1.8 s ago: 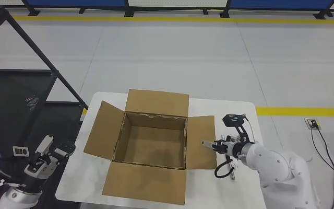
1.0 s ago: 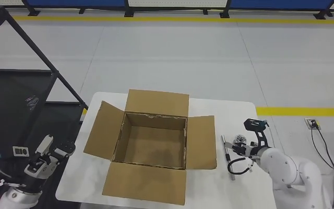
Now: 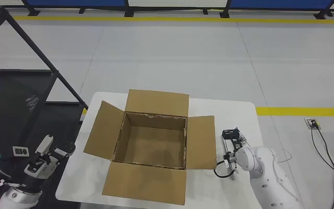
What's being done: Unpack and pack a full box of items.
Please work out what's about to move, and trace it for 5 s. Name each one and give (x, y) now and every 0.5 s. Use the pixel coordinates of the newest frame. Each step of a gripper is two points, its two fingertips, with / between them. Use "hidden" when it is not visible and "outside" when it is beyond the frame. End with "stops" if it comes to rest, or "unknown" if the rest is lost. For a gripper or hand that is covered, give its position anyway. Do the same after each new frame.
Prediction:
metal rod with black band: (229, 158) (229, 158) (230, 155) (232, 151) (205, 142) (179, 133) (162, 130) (161, 137) (160, 143) stops
robot's left gripper: (71, 142)/(47, 137) (71, 142)/(47, 137) (71, 142)/(47, 137) (71, 142)/(47, 137) (71, 142)/(47, 137) (63, 142)/(37, 138) (50, 146)/(17, 143) stops
robot's right gripper: (222, 157)/(236, 156) (223, 157)/(232, 156) (224, 158)/(230, 157) (231, 149)/(231, 149) (231, 127)/(232, 127) (187, 119)/(187, 119) (158, 133)/(158, 133) (158, 141)/(158, 141) (158, 144)/(159, 144) (155, 148)/(164, 139) (146, 143)/(160, 129)

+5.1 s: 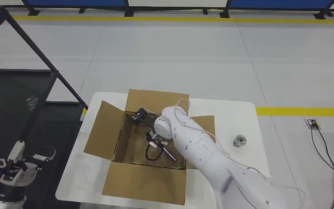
round metal part: (240, 141) (240, 141) (240, 141) (240, 141) (240, 141) (240, 136) (222, 121) (181, 123) hidden hidden hidden
robot's left gripper: (50, 146)/(18, 143) (50, 146)/(18, 143) (50, 146)/(18, 143) (50, 146)/(18, 143) (50, 146)/(18, 143) (50, 146)/(18, 143) (50, 146)/(18, 143) (48, 147)/(14, 143) (45, 148)/(11, 144) (45, 148)/(11, 144) (47, 147)/(14, 142)
robot's right gripper: (144, 143)/(158, 127) (148, 149)/(168, 126) (212, 119)/(244, 116) (229, 129)/(260, 134) (229, 136)/(256, 143) (234, 137)/(245, 140) (227, 113)/(239, 114) (166, 130)/(178, 124) (158, 141)/(168, 134) (162, 139)/(172, 134) (152, 140)/(176, 128)

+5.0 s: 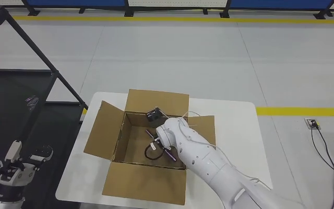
robot's left gripper: (47, 147)/(14, 142) (75, 147)/(61, 138) (95, 146)/(90, 139) (109, 149)/(110, 144) (118, 152)/(122, 146) (119, 151)/(121, 143) (119, 150)/(122, 140) (117, 147)/(118, 137) (86, 154)/(79, 146) (97, 184)/(96, 175) (106, 185)/(104, 177)
robot's right gripper: (152, 140)/(176, 128) (148, 146)/(175, 129) (192, 135)/(217, 129) (211, 132)/(223, 134) (200, 135)/(203, 134) (172, 140)/(180, 135) (158, 141)/(173, 135) (153, 144)/(172, 134) (158, 139)/(176, 129) (175, 109)/(189, 109) (178, 95)/(193, 102)

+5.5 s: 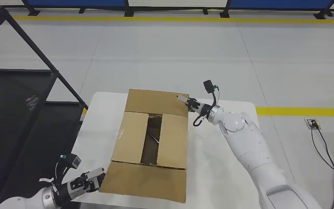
cardboard box: (150, 145) (150, 137) (151, 143) stops
robot's left gripper: (108, 179)/(101, 169) (108, 162)/(96, 150) (112, 151)/(102, 140) (118, 148)/(116, 139) (122, 146)/(124, 136) (102, 137)/(94, 125) (102, 141)/(94, 130) (106, 144)/(100, 134) (85, 142)/(74, 128) (81, 144)/(68, 129) (97, 149)/(91, 130)
robot's right gripper: (178, 96)/(187, 104) (184, 98)/(185, 102) (180, 113)/(181, 111) (169, 117)/(178, 124) (167, 122)/(176, 130) (170, 126)/(177, 133) (163, 126)/(173, 132) (159, 128)/(171, 134) (167, 127)/(175, 136) stops

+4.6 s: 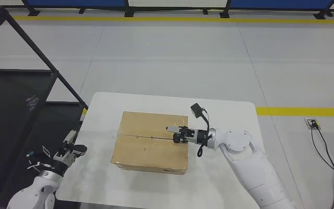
clear tape strip: hidden hidden hidden hidden (91, 124) (89, 120) (94, 116) (107, 114) (120, 117) (128, 124) (131, 127)
robot's left gripper: (83, 147)/(73, 130) (100, 146)/(92, 127) (104, 135)/(92, 115) (94, 123)/(76, 108) (90, 120)/(71, 106) (88, 117)/(67, 105) (94, 113)/(75, 102) (108, 111)/(96, 100) (122, 114)/(120, 104) (135, 120)/(140, 113) (144, 123)/(153, 118)
robot's right gripper: (167, 127)/(175, 136) (167, 127)/(175, 136) (167, 127)/(175, 136) (167, 127)/(175, 136) (167, 127)/(175, 136) (167, 127)/(175, 136) (169, 128)/(176, 136) (171, 129)/(177, 137) (178, 131)/(183, 138) (187, 132)/(189, 139) (193, 131)/(193, 139)

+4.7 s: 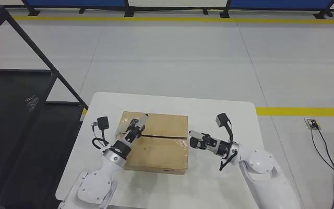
clear tape strip: (129, 126) (132, 128) (135, 129) (138, 130) (142, 131) (145, 132) (148, 133) (150, 135) stops
robot's left gripper: (139, 122)/(147, 115) (146, 124)/(155, 119) (150, 126)/(160, 123) (156, 129)/(168, 128) (163, 131)/(178, 131) (169, 136)/(186, 138) (174, 139)/(192, 142) (181, 142)/(200, 147) (195, 155)/(218, 170) (137, 127)/(143, 134) (100, 127)/(93, 122)
robot's right gripper: (190, 132)/(191, 139) (194, 131)/(194, 139) (194, 130)/(194, 138) (199, 130)/(197, 138) (207, 131)/(203, 140) (211, 132)/(206, 140) (213, 132)/(207, 140) (216, 132)/(209, 141) (219, 131)/(211, 140) (208, 122)/(205, 129) (204, 115)/(204, 125)

